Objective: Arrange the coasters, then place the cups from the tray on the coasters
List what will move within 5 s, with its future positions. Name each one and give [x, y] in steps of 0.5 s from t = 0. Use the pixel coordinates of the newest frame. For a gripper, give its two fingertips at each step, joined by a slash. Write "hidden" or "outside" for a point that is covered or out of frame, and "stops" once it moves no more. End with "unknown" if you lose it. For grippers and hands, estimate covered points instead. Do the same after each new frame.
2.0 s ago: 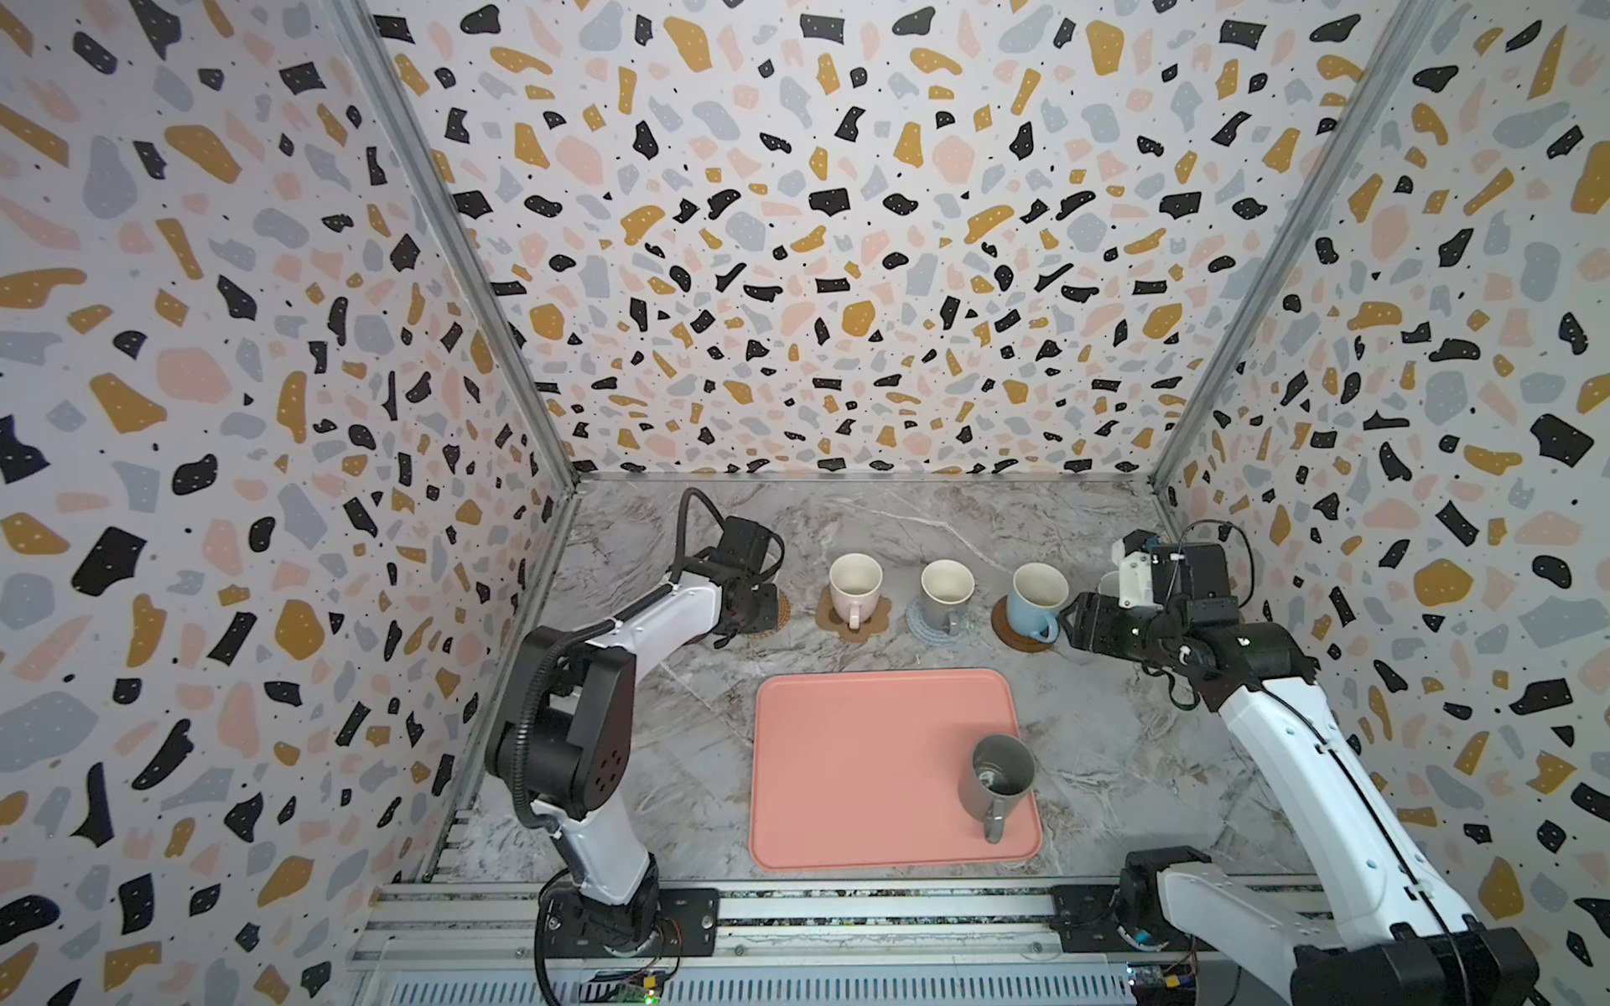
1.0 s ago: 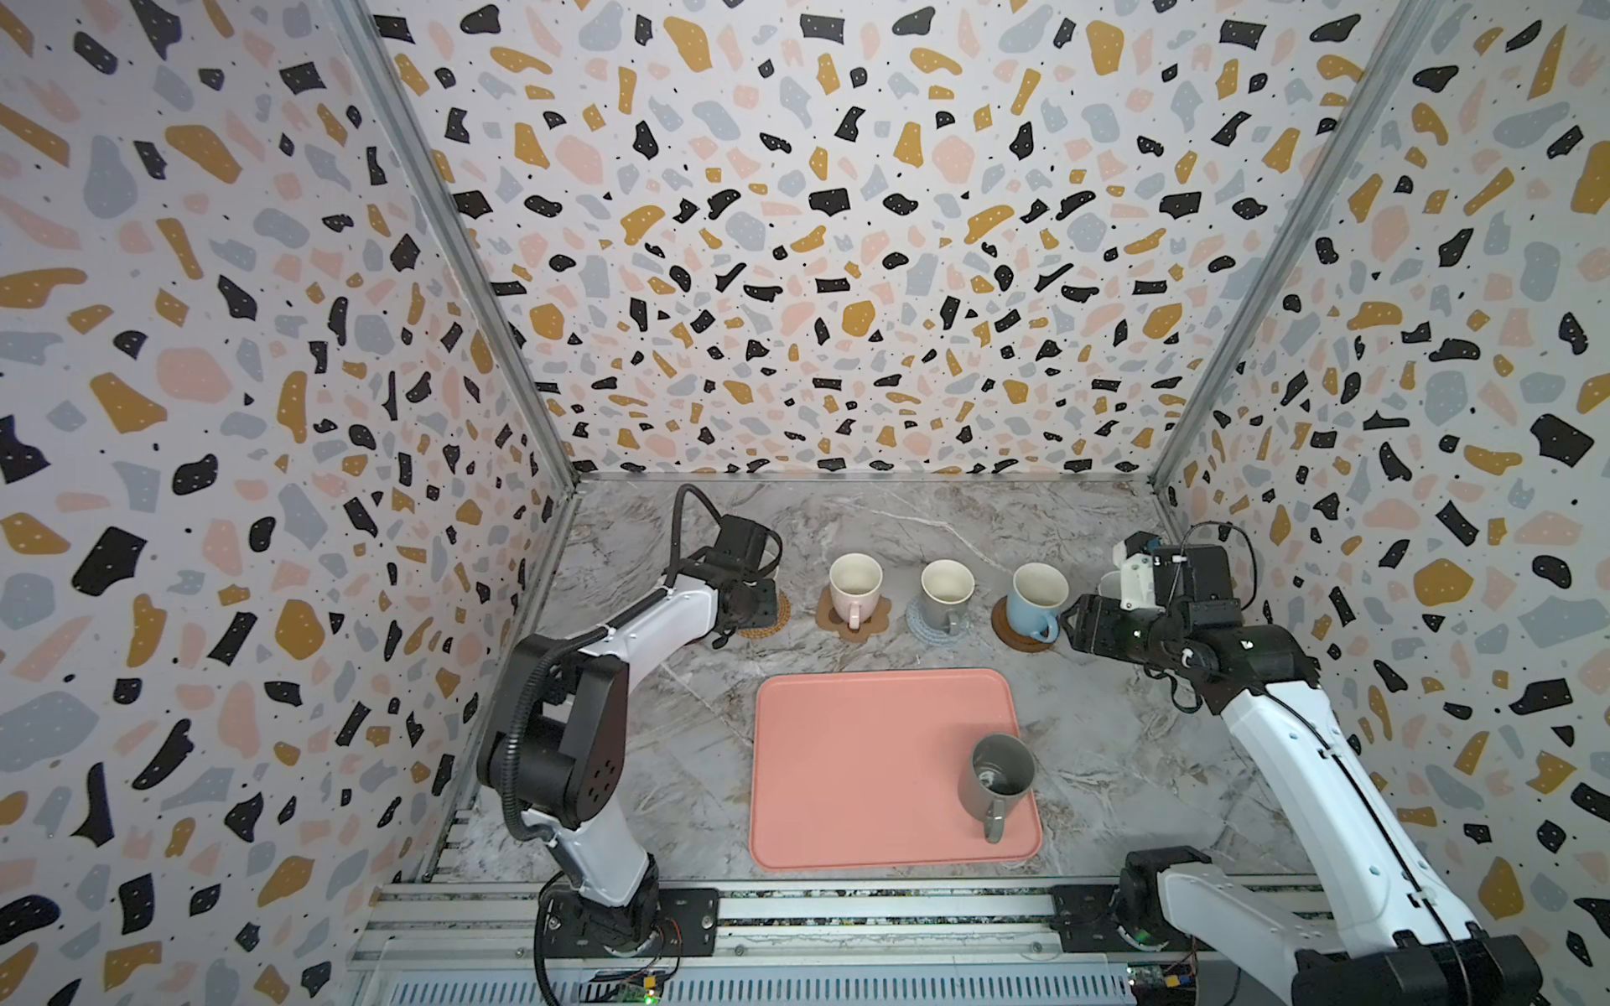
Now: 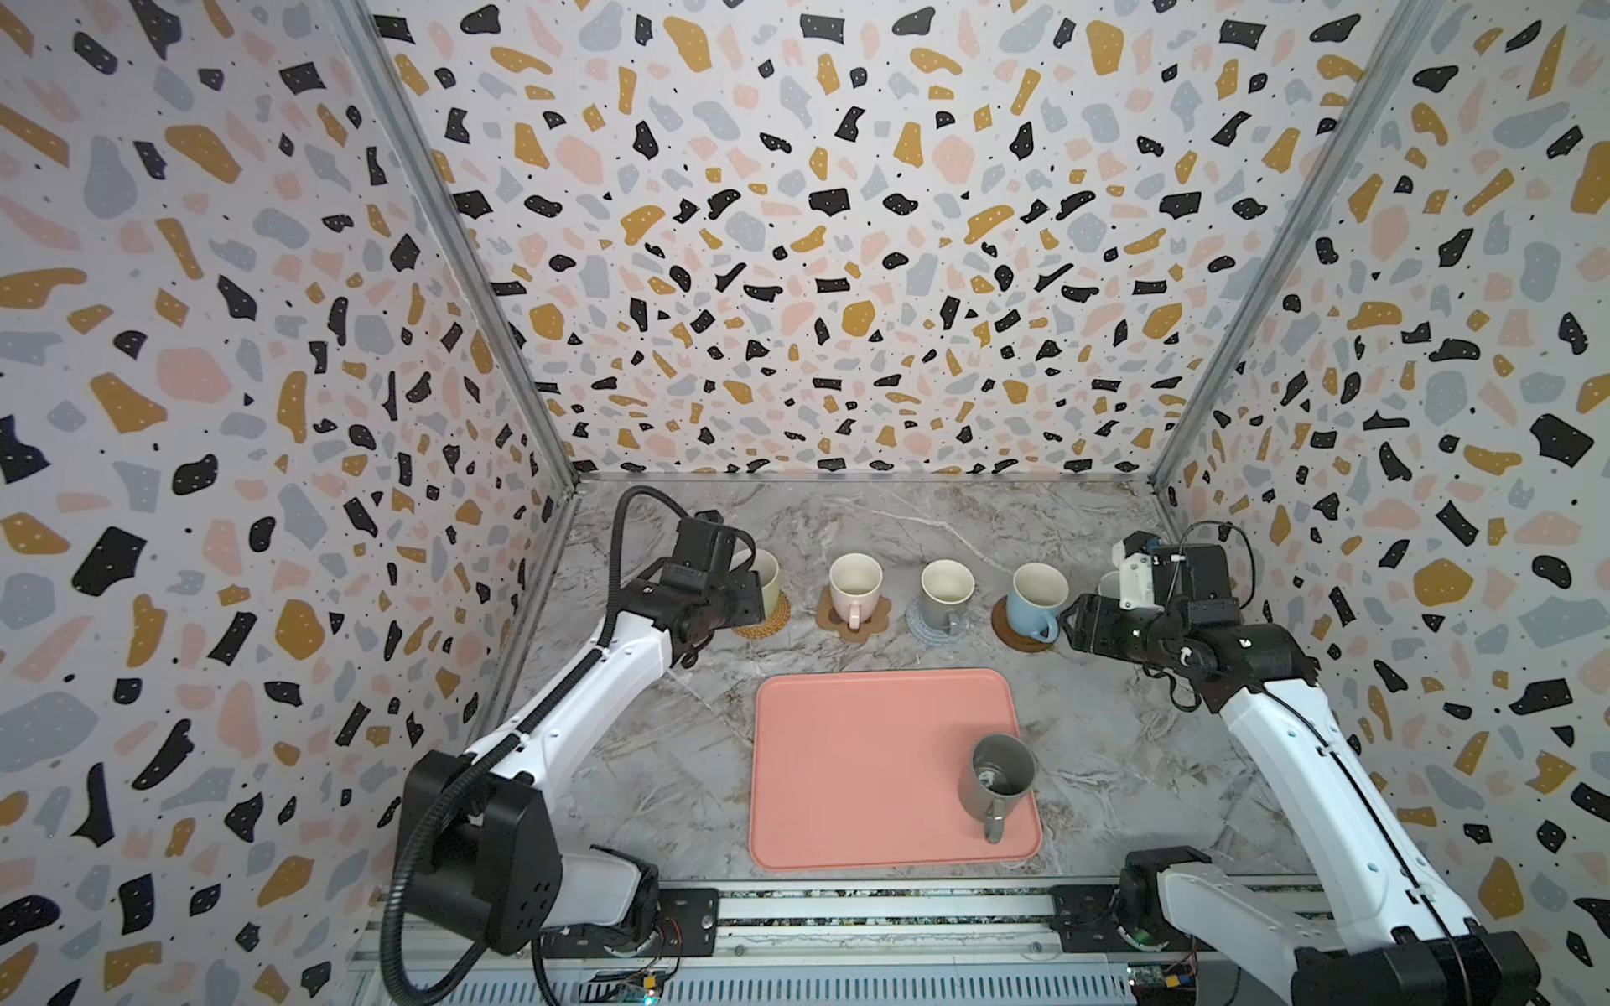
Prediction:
left gripper: [720, 591]/[760, 599] [737, 599]/[775, 611] [901, 667]/[901, 707] [995, 753]/[975, 796] [1017, 776]/[998, 810] [1026, 787]/[1014, 810] [1013, 787]/[1003, 804] [1006, 776]/[998, 792] [1003, 770]/[995, 785] [1002, 765]/[994, 780] [995, 754]/[988, 770]

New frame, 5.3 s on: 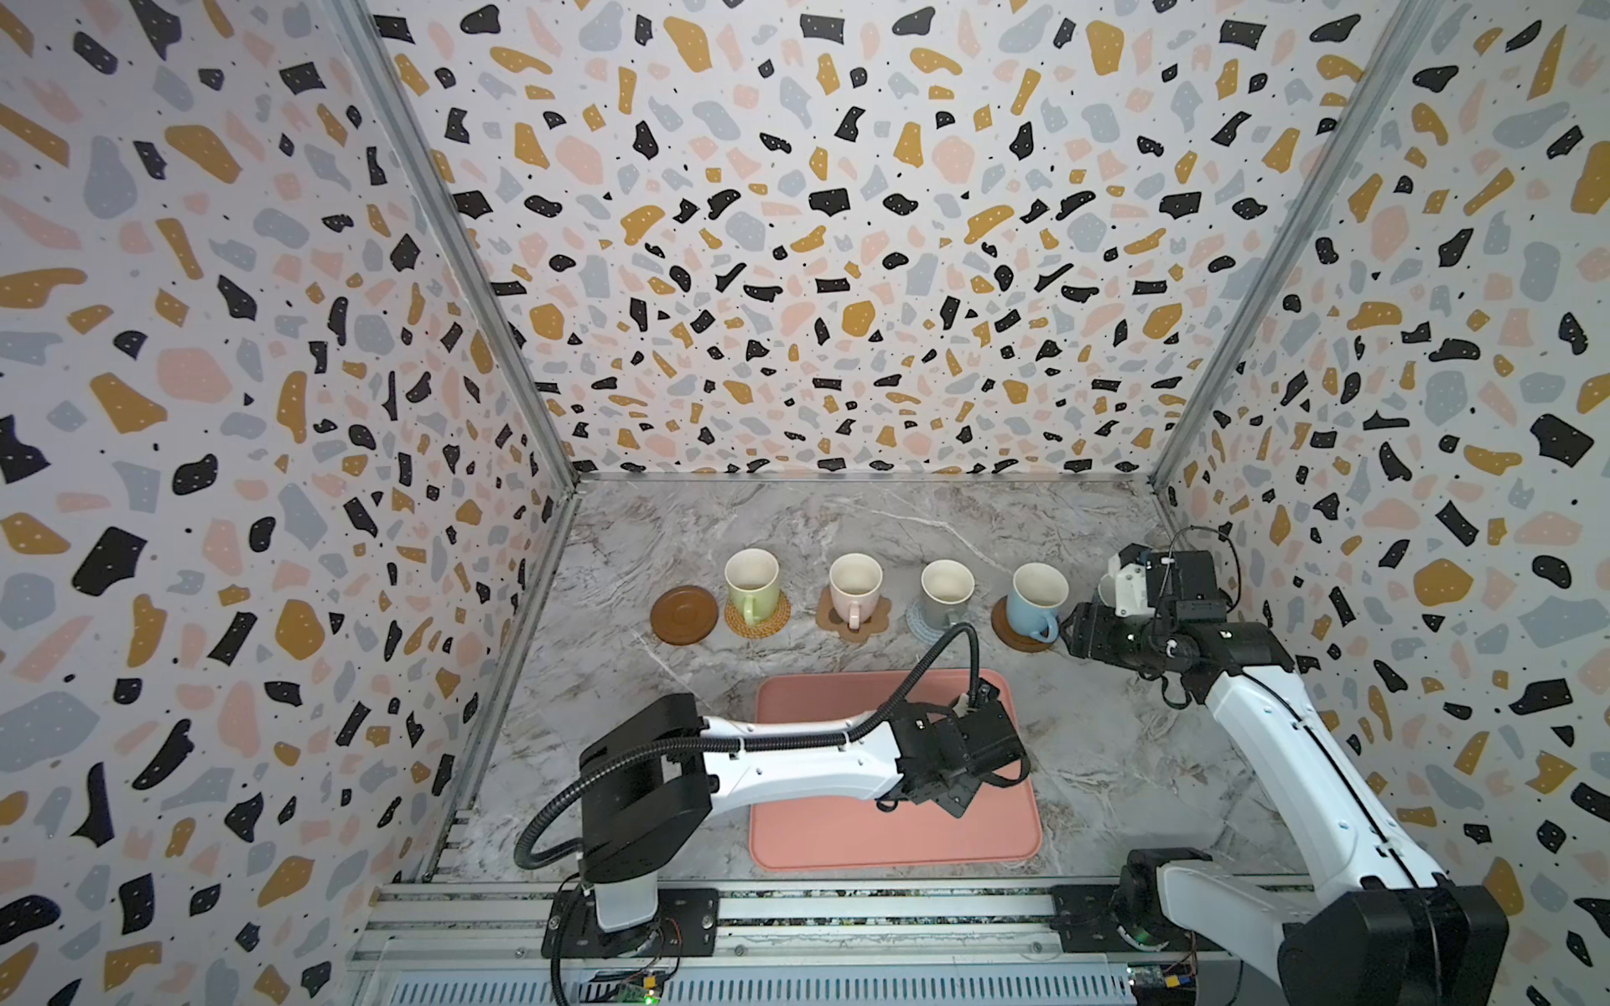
left gripper: [991, 747]/[984, 762] [951, 724]/[949, 739] [908, 704]/[913, 719] [847, 693]/[855, 707] [796, 683]/[806, 695] [753, 671]/[764, 680] [714, 651]/[728, 657] [691, 630]/[706, 635] [670, 614]/[686, 616] stops

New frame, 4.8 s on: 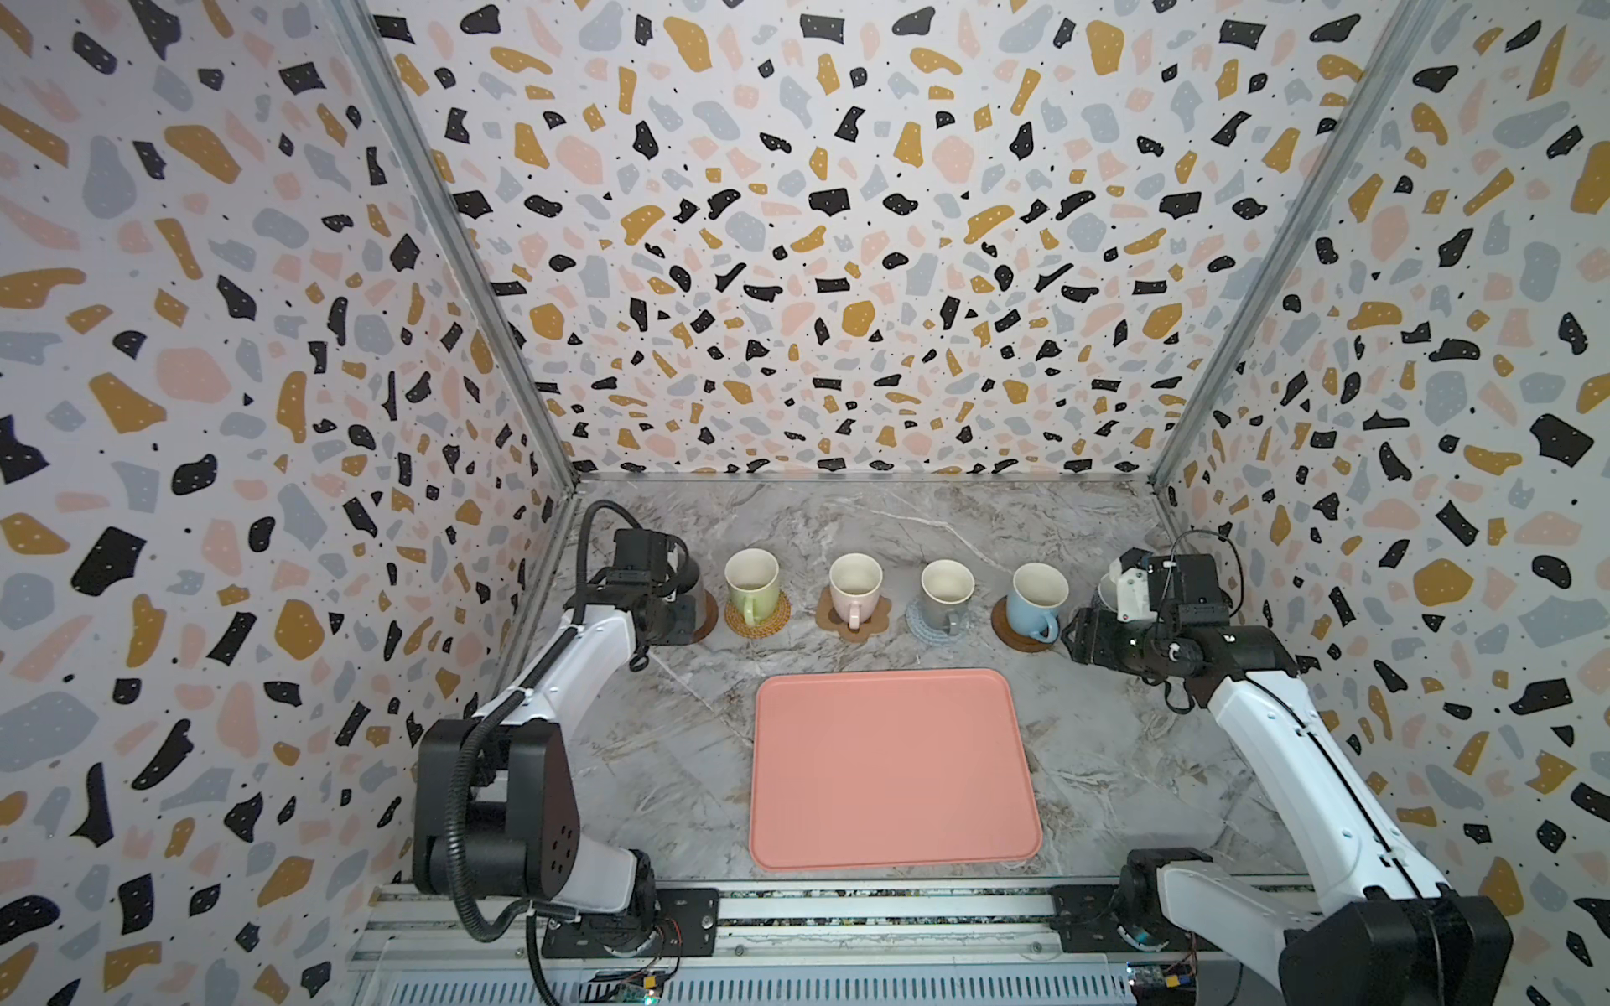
left gripper: [667, 604]/[682, 606] [664, 606]/[679, 609] [664, 606]/[679, 609] [664, 606]/[679, 609] [663, 605]/[681, 608] [660, 603]/[685, 605] [653, 596]/[688, 600] [635, 576]/[683, 579] [601, 558]/[659, 556] [563, 573]/[628, 567] [549, 618]/[615, 607]
right gripper: [1059, 631]/[1079, 616] [1059, 631]/[1079, 616] [1059, 631]/[1079, 616] [1059, 631]/[1079, 616] [1059, 631]/[1079, 616] [1059, 631]/[1079, 616] [1059, 631]/[1079, 616] [1064, 624]/[1086, 609] [1083, 597]/[1116, 586] [1105, 577]/[1154, 575] [1108, 605]/[1166, 603]

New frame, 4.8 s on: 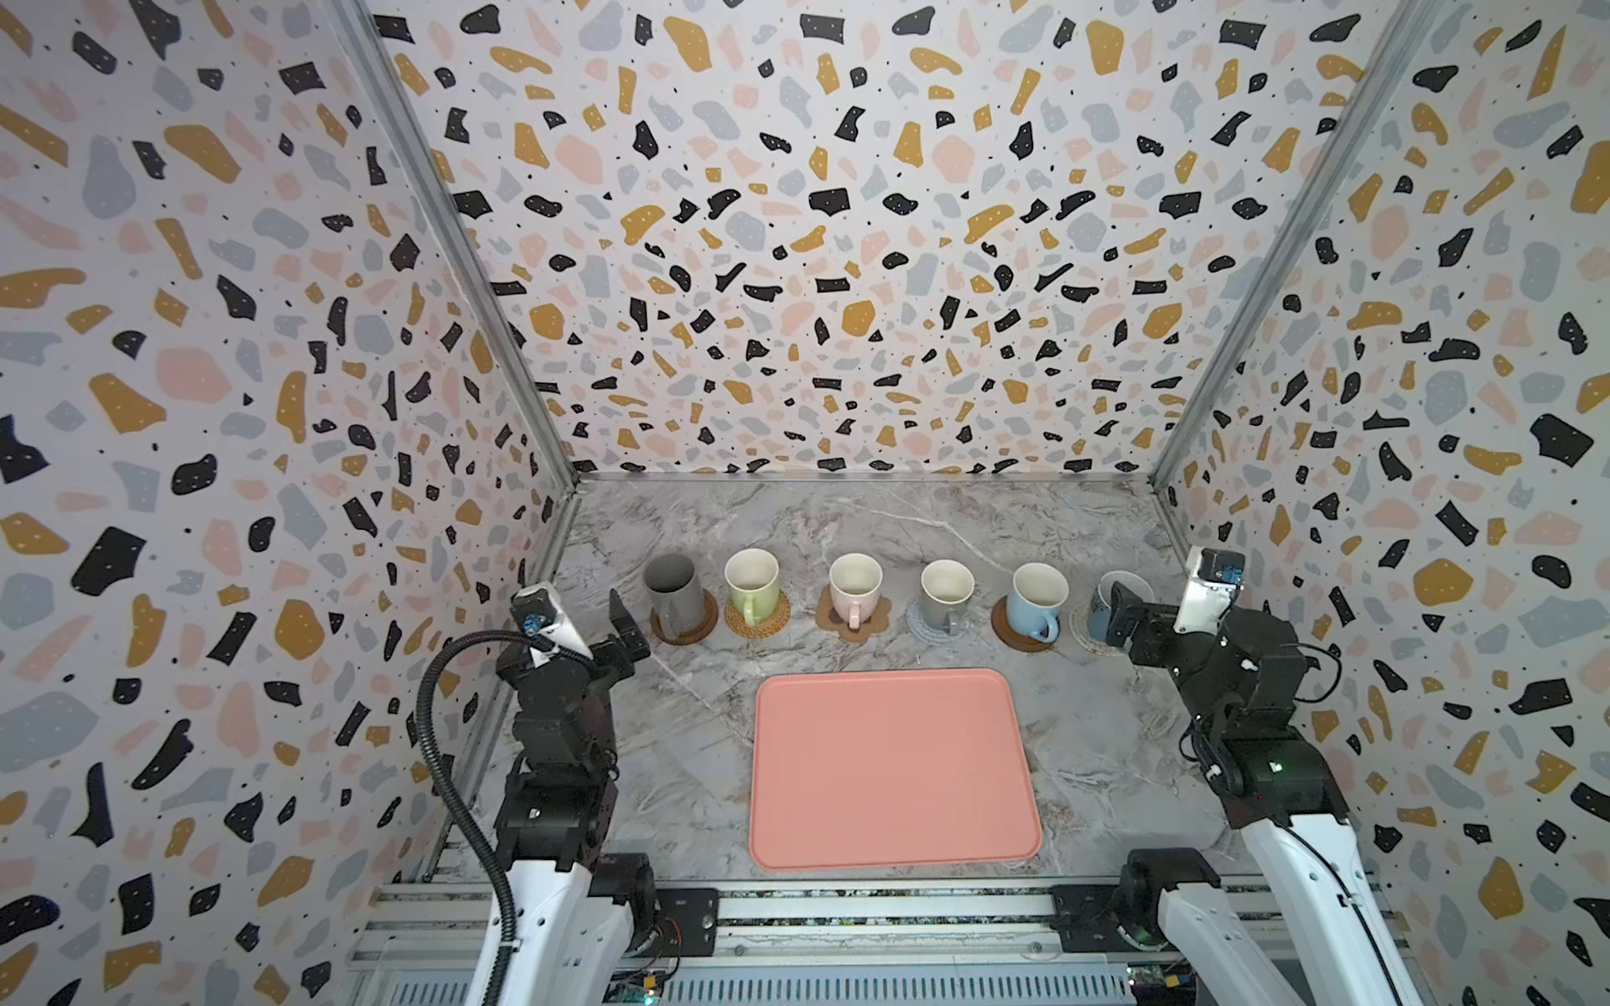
left gripper: [546, 599]/[614, 589] [554, 654]/[616, 641] [556, 661]/[616, 644] [579, 649]/[636, 639] [606, 638]/[662, 630] [622, 631]/[677, 626] [626, 629]/[681, 624] [630, 629]/[686, 624] stops
right gripper: [1114, 586]/[1170, 586] [1096, 640]/[1159, 635] [1084, 656]/[1147, 651] [1082, 649]/[1140, 644] [1073, 638]/[1131, 635] [1069, 629]/[1126, 629] [1061, 629]/[1116, 627] stops

